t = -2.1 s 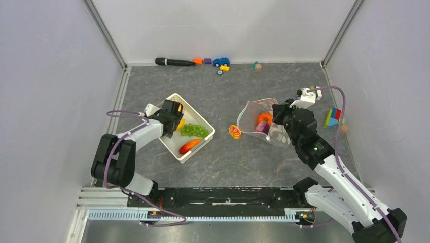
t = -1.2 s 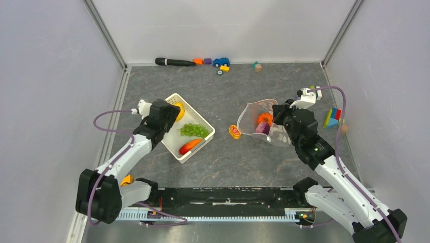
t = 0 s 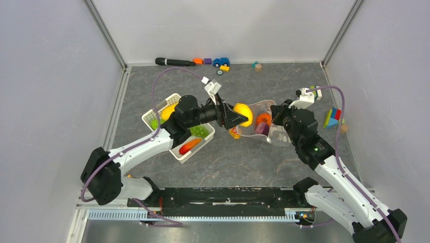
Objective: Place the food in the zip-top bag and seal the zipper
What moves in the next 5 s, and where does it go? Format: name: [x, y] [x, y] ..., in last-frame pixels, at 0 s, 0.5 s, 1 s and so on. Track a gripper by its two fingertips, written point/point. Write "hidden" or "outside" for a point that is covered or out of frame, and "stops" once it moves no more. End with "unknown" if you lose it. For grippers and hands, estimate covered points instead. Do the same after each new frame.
yellow lemon: [243, 115] [253, 119] [254, 122] [253, 132] stops
robot's left gripper: [240, 111]/[247, 118] [249, 116]/[260, 123] [248, 115]/[261, 122] [246, 115]/[262, 123] [245, 114]/[262, 123] [215, 108]/[235, 112] [172, 122]/[189, 114] [173, 132]/[188, 123] [178, 135]/[190, 127] [185, 133]/[189, 130] [184, 127]/[184, 127]

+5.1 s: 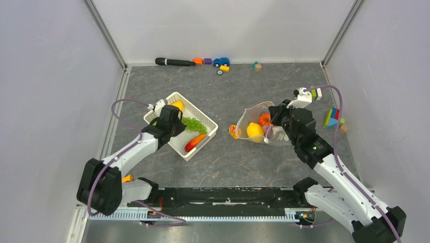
green grape bunch: [192, 125] [183, 118] [182, 115] [182, 110] [188, 104] [205, 104] [226, 113] [242, 120] [251, 123] [256, 122] [261, 125]
robot's left gripper: [183, 125]/[183, 125] [178, 119]/[178, 119] [178, 117]/[178, 117] [174, 112]/[174, 112] [181, 107]/[181, 107] [197, 103]/[197, 103] [217, 109]/[217, 109] [234, 121]/[234, 121] [241, 119]/[241, 119] [249, 122]/[249, 122] [257, 126]/[257, 126]

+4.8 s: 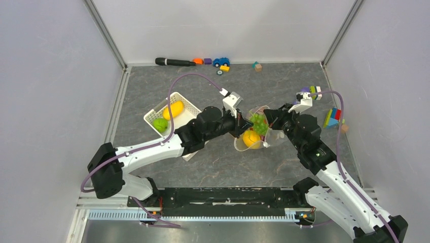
yellow lemon: [252, 139] [255, 139] [249, 140] [250, 142] [251, 140] [250, 137] [253, 143] [251, 152] [253, 148] [263, 144] [263, 144]
green grape bunch: [259, 124] [262, 126] [265, 136] [264, 135] [263, 132] [263, 134] [256, 131] [253, 138] [259, 138] [261, 133] [260, 133]
clear zip-top bag: [259, 129] [260, 131] [258, 131] [257, 132] [257, 130] [257, 130] [255, 132] [251, 137] [253, 132] stops
robot's left gripper: [253, 123]/[253, 123] [260, 125]/[260, 125] [255, 122]/[265, 128] [252, 119]/[268, 131] [235, 124]/[253, 135] [243, 125]/[243, 125] [244, 112]/[244, 112] [238, 119]/[238, 119] [237, 114]/[237, 114] [230, 110]/[247, 118] [195, 121]/[215, 126]
robot's right gripper: [265, 110]/[265, 110] [265, 110]/[265, 110] [265, 111]/[265, 111] [266, 111]/[266, 111] [265, 111]/[265, 111] [261, 113]/[266, 114] [270, 128]/[273, 128] [265, 134]/[265, 134] [268, 127]/[268, 127] [267, 115]/[268, 115] [262, 116]/[262, 116]

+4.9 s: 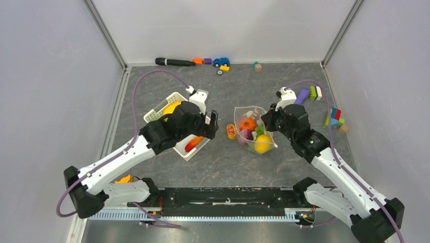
red-orange mango: [195, 142] [195, 142] [194, 143] [193, 142] [191, 140] [193, 132] [199, 124] [220, 122] [237, 123] [248, 124] [245, 125]
robot's left gripper: [198, 120]/[217, 126] [179, 131]/[198, 131] [185, 138]/[203, 138] [184, 140]/[201, 139] [190, 142]/[196, 141] [188, 136]/[195, 135] [196, 117]/[203, 116] [229, 111]/[235, 114] [248, 116]/[252, 121] [251, 118]/[254, 125] [245, 122]/[249, 129]

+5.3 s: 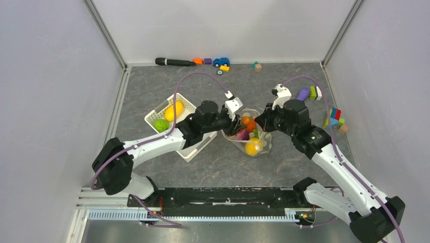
robot's left gripper: [242, 120]/[246, 126] [245, 117]/[250, 122] [242, 115]/[254, 127] [239, 114]/[251, 128] [213, 106]/[230, 116] [178, 107]/[197, 109] [166, 112]/[185, 114] [165, 116]/[182, 118] [164, 112]/[182, 115] stops
robot's right gripper: [256, 119]/[256, 119] [254, 119]/[254, 119] [255, 119]/[255, 119] [256, 118]/[256, 118] [258, 118]/[258, 118] [259, 117]/[259, 117] [260, 118]/[260, 118] [261, 118]/[261, 118] [262, 117]/[262, 117] stops

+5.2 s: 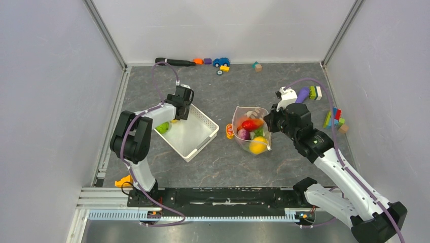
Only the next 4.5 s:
oblong yellow mango: [177, 113] [175, 111] [184, 103] [216, 116] [246, 127] [255, 130] [255, 126] [254, 123] [260, 129] [258, 130]
robot's left gripper: [168, 113]/[180, 115] [167, 114]/[179, 116] [171, 106]/[185, 106] [213, 117]/[220, 126] [244, 124]/[246, 137] [253, 126]/[253, 140] [247, 123]/[250, 136] [245, 117]/[250, 129] [248, 123]/[253, 136] [247, 119]/[255, 138]

